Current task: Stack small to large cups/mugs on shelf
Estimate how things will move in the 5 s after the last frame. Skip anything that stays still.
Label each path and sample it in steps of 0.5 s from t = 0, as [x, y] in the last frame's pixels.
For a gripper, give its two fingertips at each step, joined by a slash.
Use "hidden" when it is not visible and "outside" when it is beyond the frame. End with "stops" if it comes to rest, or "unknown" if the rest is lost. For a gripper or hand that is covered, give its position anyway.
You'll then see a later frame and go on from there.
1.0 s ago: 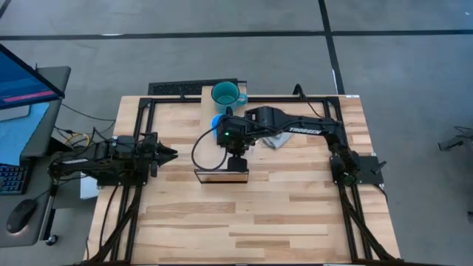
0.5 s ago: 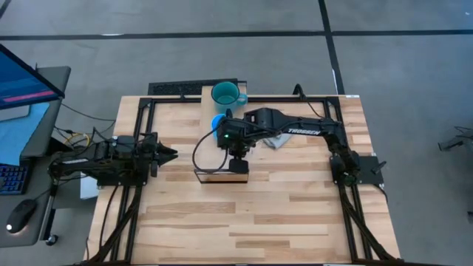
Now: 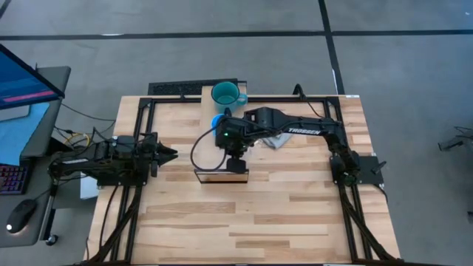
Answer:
robot's left gripper: [178, 152]/[178, 156] [178, 152]/[178, 156] [178, 152]/[178, 156] [178, 152]/[178, 156] [178, 152]/[178, 156] [178, 152]/[178, 155] [178, 144]/[178, 148] [177, 138]/[177, 142] [174, 132]/[176, 135] [172, 129]/[174, 132] [176, 127]/[177, 129]
robot's right gripper: [226, 154]/[226, 154] [226, 153]/[226, 153] [226, 154]/[226, 153] [221, 157]/[221, 157] [223, 153]/[223, 153] [239, 134]/[239, 134] [257, 136]/[257, 136] [269, 144]/[269, 144] [284, 139]/[284, 139] [288, 133]/[289, 133] [291, 129]/[291, 129]

